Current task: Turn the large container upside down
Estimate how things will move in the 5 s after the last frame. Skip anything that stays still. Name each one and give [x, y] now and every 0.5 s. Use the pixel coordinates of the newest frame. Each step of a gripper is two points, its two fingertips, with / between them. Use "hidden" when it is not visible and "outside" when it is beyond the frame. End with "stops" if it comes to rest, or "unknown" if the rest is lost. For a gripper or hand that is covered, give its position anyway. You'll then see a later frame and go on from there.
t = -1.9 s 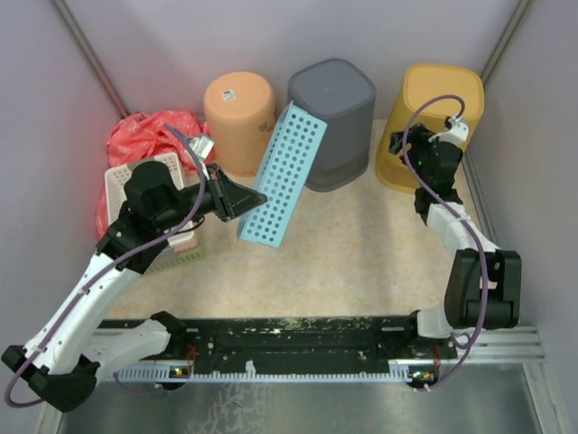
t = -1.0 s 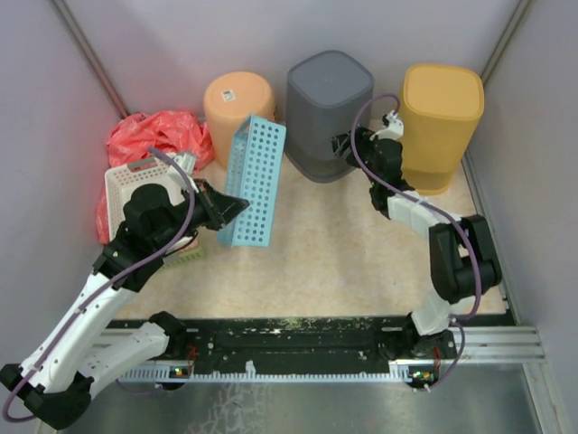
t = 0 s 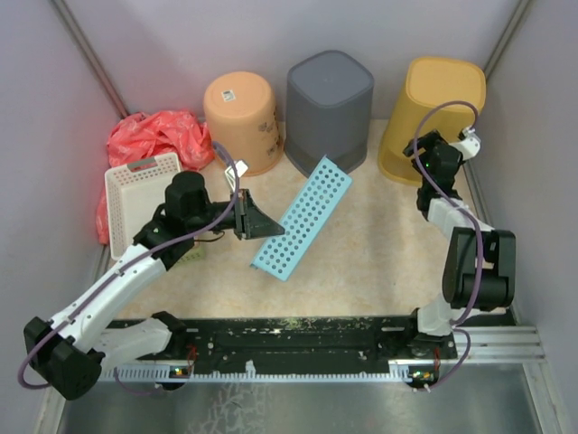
blue perforated basket: [302, 218] [323, 225] [338, 233] [367, 247] [388, 271] [388, 271] [386, 269] [371, 240] [286, 195] [289, 242] [315, 247]
robot's left gripper: [284, 230]/[284, 230] [302, 229]/[302, 229] [317, 220]/[317, 220] [312, 237]/[311, 228] [312, 226]/[315, 219] [276, 199]/[294, 193] [246, 204]/[267, 196] [234, 183]/[257, 175] [201, 156]/[227, 148] [203, 160]/[230, 152] [218, 172]/[242, 165]
robot's right gripper: [412, 141]/[429, 157] [420, 155]/[435, 172] [419, 162]/[435, 179] [410, 175]/[427, 191] [400, 200]/[421, 215] [356, 218]/[381, 235] [365, 236]/[366, 236] [341, 209]/[341, 210] [292, 175]/[292, 175] [303, 213]/[303, 213] [347, 212]/[342, 230]

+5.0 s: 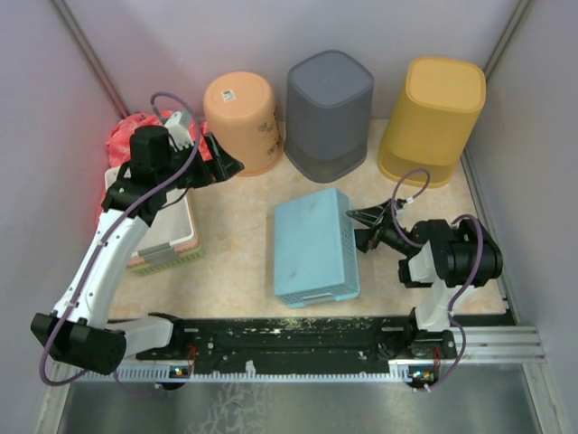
blue perforated basket: [315, 247] [326, 244] [329, 243] [379, 235] [407, 230] [409, 230] [438, 232] [463, 233] stops
white perforated basket: [148, 206] [148, 206] [148, 206] [148, 206] [148, 206] [148, 206] [148, 206] [148, 206] [148, 206] [144, 189] [137, 158]
robot's left gripper: [217, 171]/[241, 165] [241, 211]/[263, 207] [273, 243]/[294, 238] [346, 237]/[365, 236] [306, 206]/[324, 205] [242, 191]/[269, 190] [222, 192]/[252, 191] [194, 194]/[226, 190] [167, 208]/[193, 200] [186, 208]/[186, 208] [165, 163]/[165, 163]
robot's right gripper: [347, 212]/[342, 230] [351, 203]/[365, 217] [372, 216]/[395, 230] [407, 199]/[435, 216] [386, 207]/[416, 218] [327, 213]/[356, 215] [377, 211]/[406, 224] [393, 211]/[421, 226] [373, 207]/[400, 219] stops

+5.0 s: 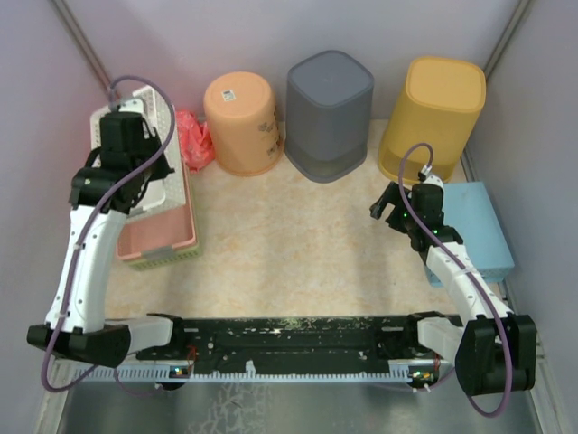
white perforated basket: [136, 156] [263, 158] [316, 198] [326, 222] [337, 233] [337, 241] [374, 245] [383, 245] [383, 245] [392, 245] [394, 245]
robot's left gripper: [165, 162]/[165, 162] [267, 174]/[267, 174] [299, 199]/[299, 199] [307, 217]/[307, 217] [300, 226]/[303, 219] [271, 225]/[292, 218] [333, 247]/[350, 244] [291, 191]/[310, 189] [180, 193]/[209, 182] [180, 212]/[207, 204] [189, 218]/[189, 218]
robot's right gripper: [372, 207]/[398, 220] [388, 193]/[416, 207] [409, 178]/[438, 196] [407, 181]/[436, 198] [407, 181]/[435, 198] [403, 184]/[432, 200] [399, 200]/[428, 215] [395, 200]/[423, 212] [313, 236]/[340, 234] [319, 237]/[349, 235] [316, 227]/[345, 226]

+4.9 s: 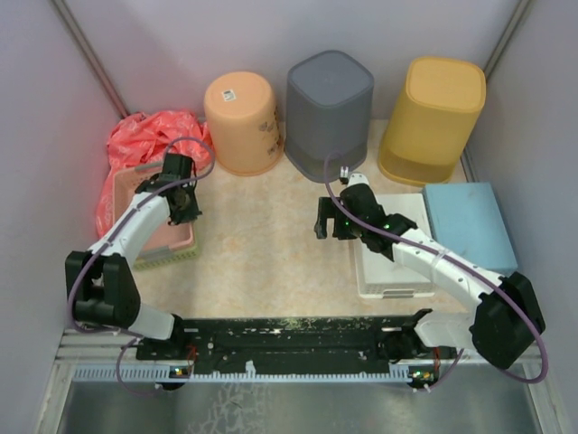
pink perforated basket: [153, 210] [138, 154] [247, 163] [298, 201] [302, 219] [299, 219] [293, 211] [300, 218] [313, 221] stops
robot's left gripper: [191, 219]/[191, 219] [174, 173]/[174, 173] [242, 186]/[242, 186] [279, 214]/[279, 214] [289, 224]/[288, 221] [280, 216]/[285, 209] [238, 217]/[251, 210] [239, 232]/[258, 227] [272, 228]/[291, 229] [185, 203]/[213, 195] [198, 222]/[210, 218]
robot's right gripper: [316, 227]/[345, 226] [316, 227]/[345, 225] [358, 201]/[390, 206] [386, 185]/[418, 197] [388, 186]/[420, 198] [387, 187]/[420, 199] [380, 192]/[413, 201] [373, 193]/[404, 201] stops

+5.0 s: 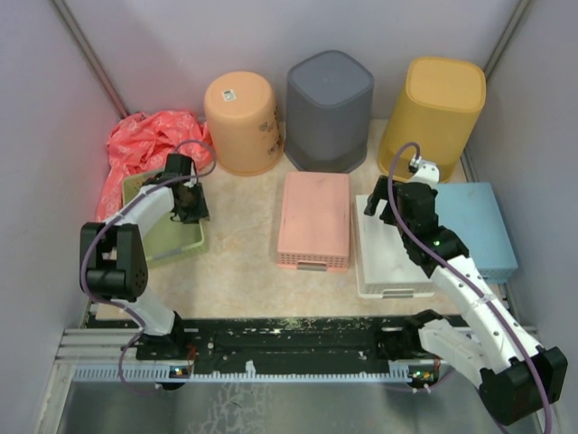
green perforated basket: [163, 215] [195, 195] [249, 199] [248, 214] [239, 219] [235, 218] [235, 218] [234, 216] [222, 211] [207, 210] [201, 209]
robot's left gripper: [200, 221]/[208, 218] [215, 200]/[215, 200] [244, 197]/[244, 197] [238, 212]/[238, 212] [215, 232]/[209, 219] [198, 211]/[192, 201] [205, 172]/[219, 169] [222, 197]/[228, 197] [206, 189]/[206, 189] [193, 195]/[193, 195] [176, 191]/[176, 191]

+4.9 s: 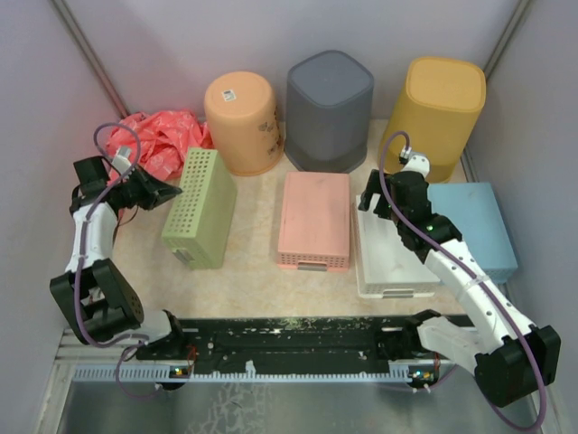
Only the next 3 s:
robot's left gripper: [179, 192]/[179, 192] [162, 218]/[165, 216] [201, 206]/[218, 201] [261, 198]/[289, 204] [256, 195]/[283, 199] [246, 192]/[274, 194] [243, 193]/[271, 196]
robot's right gripper: [364, 195]/[395, 201] [364, 195]/[395, 201] [364, 197]/[395, 203] [367, 197]/[401, 205] [379, 190]/[413, 200] [371, 187]/[398, 199] [382, 181]/[410, 194]

